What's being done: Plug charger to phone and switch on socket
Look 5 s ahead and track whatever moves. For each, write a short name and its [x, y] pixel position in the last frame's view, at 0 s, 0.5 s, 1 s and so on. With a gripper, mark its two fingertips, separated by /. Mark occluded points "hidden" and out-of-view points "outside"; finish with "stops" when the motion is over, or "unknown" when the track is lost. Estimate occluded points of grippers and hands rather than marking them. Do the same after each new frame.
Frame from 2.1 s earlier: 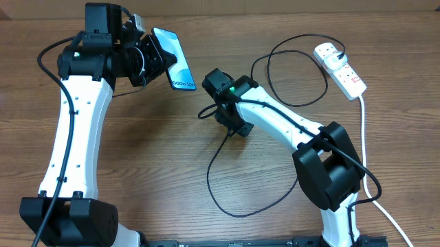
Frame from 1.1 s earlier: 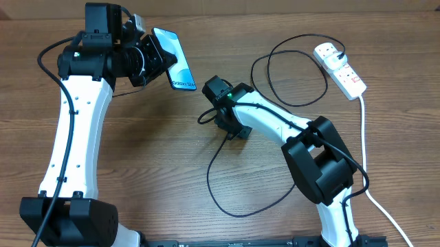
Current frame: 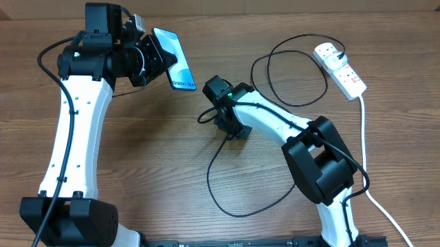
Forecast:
Galaxy smartphone: [175, 59] [175, 58] [181, 51] [193, 32] [203, 39] [207, 45] [208, 49] stops
black charging cable: [272, 122] [272, 122] [272, 122] [270, 115] [267, 116] [265, 114] stops
robot's left gripper: [174, 61]/[174, 61] [174, 61]/[174, 61] [180, 53]/[180, 53] [193, 31]/[193, 31] [203, 40]/[203, 40] [204, 47]/[204, 47] [205, 51]/[205, 51] [208, 51]/[208, 50] stops
robot's right gripper: [232, 129]/[238, 132] [233, 130]/[234, 130] [240, 131]/[240, 131] [224, 117]/[224, 117] [206, 127]/[206, 127] [202, 121]/[202, 121] [207, 111]/[207, 111] stops

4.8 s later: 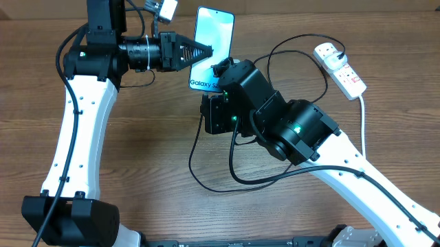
Galaxy smartphone: [212, 49] [212, 49] [212, 49] [212, 49] [212, 49] [197, 56] [178, 64] [168, 67] stops
robot's left gripper: [209, 51]/[209, 51] [209, 51]/[209, 51] [209, 51]/[209, 51] [209, 51]/[209, 51] [210, 52]/[210, 52] [189, 62]/[189, 62] [171, 67]/[171, 67] [167, 69]/[167, 69] stops
robot's right gripper: [205, 109]/[205, 109] [204, 109]/[204, 109] [206, 108]/[206, 108] [205, 106]/[205, 106] [207, 102]/[207, 102] [201, 109]/[238, 112] [199, 107]/[236, 111] [197, 109]/[234, 113] [214, 73]/[248, 80] [199, 52]/[230, 60] [210, 64]/[231, 72]

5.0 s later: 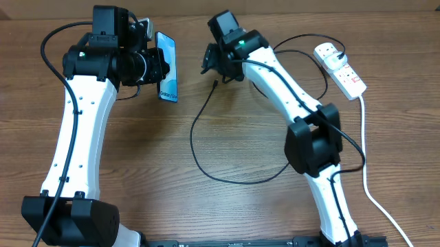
Galaxy smartphone: [166, 67] [166, 67] [166, 67] [166, 67] [166, 67] [166, 67] [166, 67] [166, 67] [162, 36] [156, 28] [159, 26]
robot's left gripper: [166, 69]/[166, 69] [166, 69]/[166, 69] [166, 69]/[166, 69] [166, 69]/[166, 69] [166, 69]/[166, 69] [166, 69]/[166, 69] [166, 69]/[166, 69] [166, 69]/[166, 69] [159, 37]/[159, 37] [152, 30]/[152, 30] [157, 30]/[157, 30]
robot's right gripper: [210, 64]/[231, 72] [208, 84]/[226, 90] [215, 87]/[231, 92] [217, 90]/[232, 95] [223, 96]/[237, 101] [225, 93]/[232, 96] [227, 93]/[229, 94] [227, 93]/[227, 93] [213, 87]/[213, 87] [179, 93]/[179, 93] [182, 100]/[182, 100]

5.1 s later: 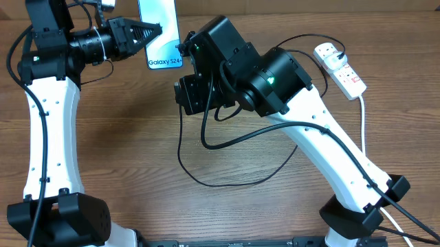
Galaxy smartphone: [159, 26] [164, 21] [170, 27] [172, 39] [172, 56] [161, 65] [145, 74] [141, 76] stops
robot's left gripper: [159, 30]/[159, 30] [161, 24]/[161, 24] [165, 28]/[165, 28] [172, 43]/[172, 43] [172, 61]/[172, 61] [159, 66]/[159, 66] [143, 77]/[143, 77] stops
robot's right gripper: [181, 99]/[181, 99] [176, 97]/[176, 97] [191, 90]/[191, 90] [219, 79]/[219, 79] [225, 76]/[225, 76] [223, 79]/[233, 80] [226, 92]/[249, 96] [214, 91]/[246, 97] stops

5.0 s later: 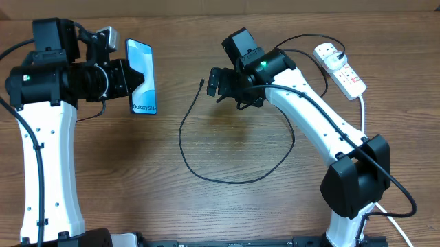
Galaxy smartphone: [142, 77] [149, 78] [149, 78] [149, 78] [149, 75] [144, 75] [142, 76] [138, 76] [135, 76] [133, 76] [131, 75]
robot's left gripper: [142, 79]/[142, 79] [148, 80]/[148, 80] [148, 80]/[148, 80] [148, 80]/[148, 80] [148, 78]/[148, 78] [143, 78]/[143, 78] [140, 78]/[140, 78] [137, 78]/[137, 78] [134, 78]/[134, 78] stops
robot's right gripper: [211, 90]/[243, 98] [212, 90]/[244, 98] [213, 90]/[245, 98] [213, 90]/[245, 98] [214, 91]/[245, 100] [213, 92]/[245, 101] [214, 89]/[245, 99] [215, 93]/[246, 103] [198, 98]/[222, 106] [184, 130]/[207, 133] [180, 150]/[201, 152]

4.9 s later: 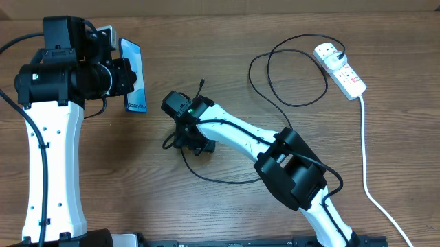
Galaxy smartphone: [133, 75] [126, 73] [122, 73] stops
black charging cable: [258, 108] [258, 108] [258, 108] [276, 110] stops
robot's left gripper: [132, 78]/[132, 78] [128, 75]/[128, 75] [121, 75]/[121, 75] stops
robot's right gripper: [183, 146]/[204, 149] [185, 159]/[206, 158] [188, 170]/[200, 168] [219, 179]/[219, 179] [241, 197]/[241, 197] [228, 146]/[242, 148] [251, 98]/[267, 106] [249, 106]/[261, 113] [243, 110]/[253, 116] [248, 110]/[254, 113] [247, 108]/[249, 109]

